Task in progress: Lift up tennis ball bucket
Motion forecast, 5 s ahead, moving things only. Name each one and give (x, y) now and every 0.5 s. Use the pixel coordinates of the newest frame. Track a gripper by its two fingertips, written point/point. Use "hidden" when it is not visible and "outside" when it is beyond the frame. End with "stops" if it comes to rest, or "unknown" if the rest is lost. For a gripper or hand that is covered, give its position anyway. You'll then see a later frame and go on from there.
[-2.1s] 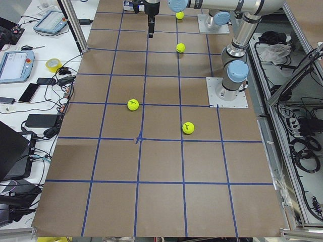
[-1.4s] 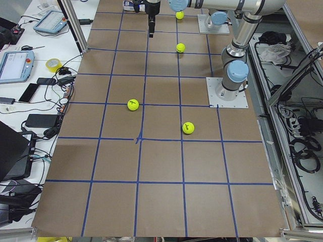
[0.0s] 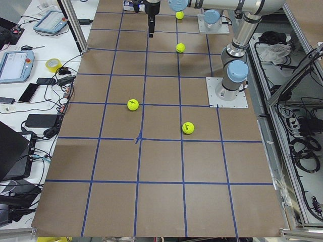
clear tennis ball can: (135, 6) (135, 6) (135, 6) (135, 6) (135, 6) (134, 8) (131, 10) (131, 23) (133, 35) (137, 44) (140, 50)
robot's right gripper: (134, 1)/outside (134, 8)/(137, 3) (134, 11)/(136, 5) (134, 12)/(136, 7) (135, 13)/(136, 8) (134, 12)/(134, 8) (130, 18)/(129, 13) (130, 30)/(127, 25) (137, 42)/(131, 38) (144, 52)/(136, 48) (145, 54)/(136, 51)

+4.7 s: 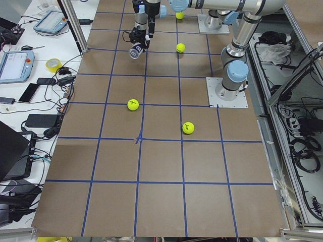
clear tennis ball can: (139, 47) (141, 53) (142, 58) (146, 59) (150, 59) (152, 58) (151, 58) stops
robot's left gripper: (151, 39)/(150, 29) (151, 39)/(150, 29) (151, 39)/(150, 29) (151, 39)/(150, 29) (151, 38)/(150, 29) (151, 38)/(150, 29) (151, 39)/(150, 29) (150, 39)/(150, 29) (148, 40)/(147, 30) (144, 59)/(146, 47) (144, 66)/(144, 54)
robot's right gripper: (144, 53)/(136, 49) (146, 56)/(137, 53) (149, 60)/(138, 56) (151, 60)/(140, 57) (148, 50)/(137, 46) (144, 32)/(134, 28) (141, 13)/(134, 8) (141, 5)/outside (139, 3)/outside outside outside

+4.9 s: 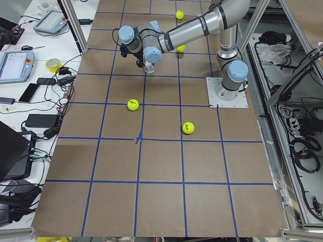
clear tennis ball can: (149, 58) hidden hidden hidden hidden (142, 39) (138, 43) (135, 51) (133, 52) (131, 53) (130, 54)
robot's left gripper: (144, 65)/(144, 53) (146, 70)/(146, 57) (149, 69)/(148, 58) (149, 64)/(149, 61) (145, 54)/(145, 54) (140, 33)/(140, 33) (136, 37)/(136, 37) (132, 41)/(132, 41) (130, 43)/(130, 43) (130, 46)/(129, 42) (130, 35)/(129, 27)

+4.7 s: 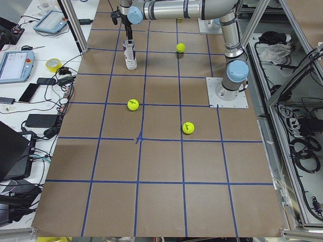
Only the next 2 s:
robot's left gripper: (130, 44)/(128, 37) (132, 27)/(131, 18) (149, 28)/(149, 20) (147, 34)/(149, 26) (147, 35)/(149, 25)

